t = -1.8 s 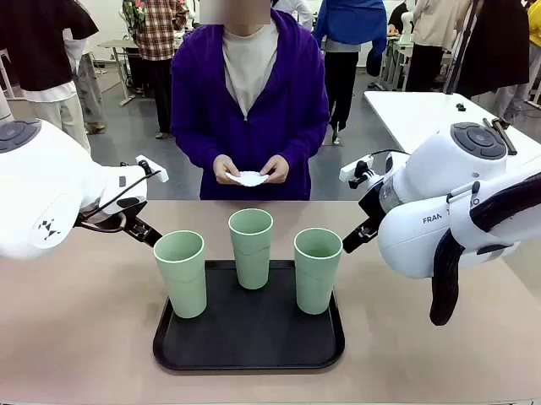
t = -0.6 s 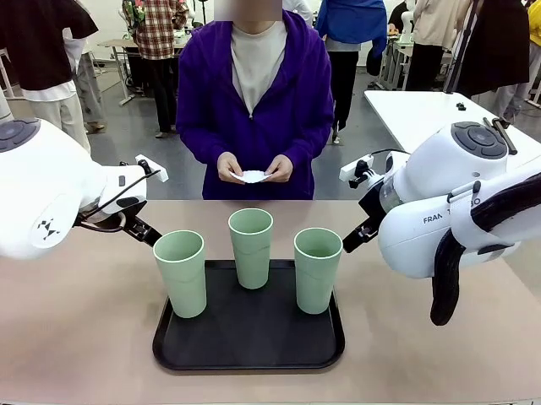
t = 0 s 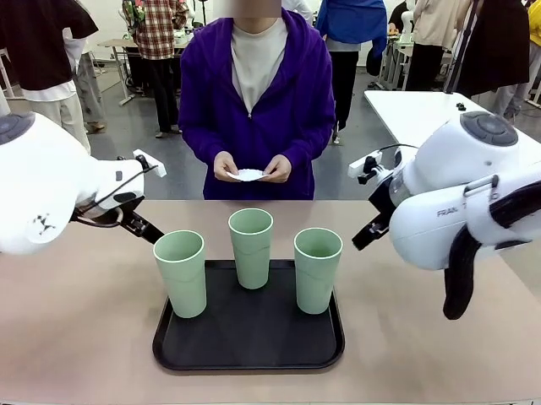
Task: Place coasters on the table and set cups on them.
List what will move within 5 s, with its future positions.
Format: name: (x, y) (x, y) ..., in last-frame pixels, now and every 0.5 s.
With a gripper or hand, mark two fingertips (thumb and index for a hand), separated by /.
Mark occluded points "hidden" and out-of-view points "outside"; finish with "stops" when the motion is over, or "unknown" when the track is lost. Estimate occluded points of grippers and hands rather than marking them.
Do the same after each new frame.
white scalloped coaster: (249, 175) (249, 176) (251, 176) (253, 177) (254, 177) (253, 176) (253, 175) (256, 176) (284, 180) (365, 213) (421, 239)
hand on the left: (238, 174)/(239, 181) (237, 175)/(239, 181) (238, 175)/(240, 181) (239, 174)/(240, 181) (239, 173)/(241, 180) (239, 173)/(241, 179) (239, 172)/(242, 179) (240, 171)/(243, 179) (238, 169)/(248, 178) (239, 169)/(250, 177) (241, 169)/(252, 177)
hand on the right: (265, 172)/(261, 180) (264, 172)/(264, 180) (267, 172)/(267, 180) (269, 173)/(270, 180) (269, 173)/(270, 180) (268, 172)/(267, 179) (269, 172)/(265, 179) (269, 173)/(270, 180) (297, 177)/(290, 184) (370, 206)/(357, 210) (409, 216)/(405, 219)
robot's left gripper: (162, 245)/(134, 227) (114, 239)/(89, 220) (77, 258)/(54, 237) (83, 247)/(69, 234) (19, 202)/(57, 215) (0, 203)/(28, 237) outside/(8, 240) stops
robot's right gripper: (385, 225)/(357, 245) (435, 224)/(404, 247) (453, 232)/(420, 260) (441, 238)/(411, 252) (444, 249)/(443, 224) (477, 244)/(485, 206) (494, 249)/(500, 210) (497, 252)/(502, 214) stops

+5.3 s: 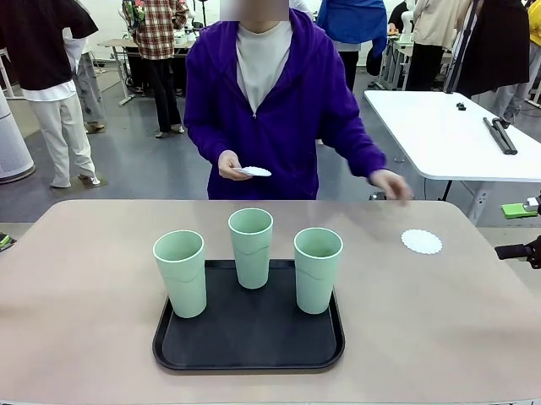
hand on the right: (393, 197)/(406, 204) (260, 165)/(255, 173) (254, 167)/(248, 175) (254, 169)/(248, 176) (264, 171)/(259, 177) (267, 170)/(262, 176) (268, 170)/(264, 176) (268, 169)/(263, 175) (267, 169)/(264, 176) stops
robot's right gripper: (497, 252)/(502, 214) (497, 252)/(502, 214) (497, 252)/(502, 214) (496, 210)/(494, 187) (448, 223)/(445, 233) (405, 233)/(401, 256) (404, 232)/(401, 254) (390, 219)/(394, 244) (379, 225)/(391, 255) (373, 254)/(387, 284) (367, 253)/(376, 283)

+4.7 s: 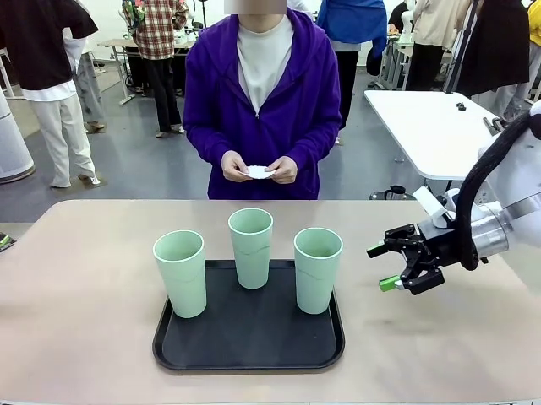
light green plastic cup: (317, 270) (317, 270) (317, 270) (317, 270) (317, 270) (317, 270) (317, 270) (316, 270) (313, 270) (315, 255) (328, 199)
robot's right gripper: (369, 256)/(380, 286) (367, 254)/(376, 284) (359, 250)/(367, 278) (346, 245)/(353, 270) (336, 255)/(344, 280) (324, 261)/(333, 286) (318, 265)/(328, 289) (308, 270)/(319, 295) (303, 281)/(306, 287) (304, 265)/(313, 287) (319, 196)/(326, 216)

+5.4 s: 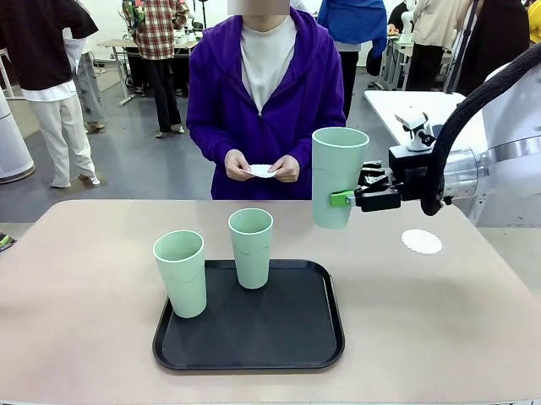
light green plastic cup: (337, 176) (341, 175) (431, 138) (456, 136) (458, 139) (456, 144) (452, 164) (447, 184) (441, 199) (436, 210) (434, 212)
robot's right gripper: (327, 184)/(330, 201) (330, 182)/(334, 199) (420, 145)/(418, 157) (451, 140)/(447, 151) (448, 147)/(443, 157) (448, 146)/(444, 156) (439, 172)/(442, 184) (438, 188)/(442, 201) (428, 208)/(433, 223) (427, 210)/(433, 226) (423, 212)/(430, 227)

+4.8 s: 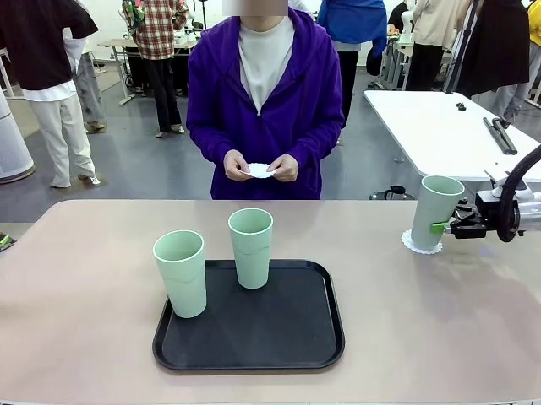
robot's right gripper: (425, 212)/(431, 227) (422, 213)/(429, 228) (423, 214)/(430, 228) (423, 216)/(429, 230) (423, 216)/(431, 231) (424, 217)/(431, 233) (426, 221)/(432, 237) (432, 225)/(437, 241) (447, 222)/(451, 239) (498, 205)/(488, 220) (503, 180)/(485, 191)

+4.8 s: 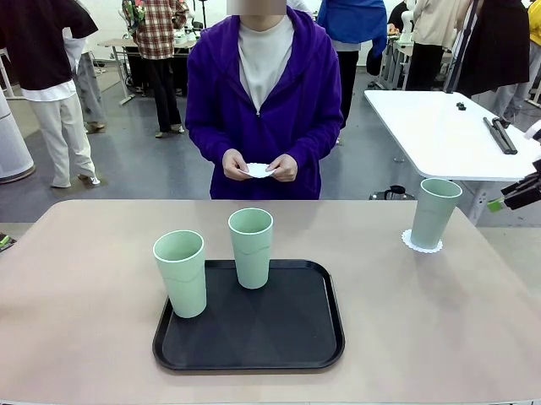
white scalloped coaster: (257, 170) (257, 169) (257, 169) (258, 169) (258, 169) (259, 170) (260, 170) (260, 170) (258, 170) (253, 169) (241, 166)
hand on the left: (248, 170)/(251, 177) (248, 170)/(252, 176) (248, 170)/(252, 176) (248, 170)/(253, 176) (249, 170)/(253, 176) (249, 170)/(254, 176) (250, 170)/(254, 177) (250, 171)/(254, 177) (249, 171)/(253, 177) (243, 169)/(248, 176) (231, 166)/(238, 173)
robot's right gripper: (504, 193)/(490, 206) (511, 163)/(486, 177) (521, 160)/(488, 181) (519, 167)/(487, 187) (518, 165)/(487, 185) (518, 165)/(487, 185) outside/(504, 187) outside outside outside outside

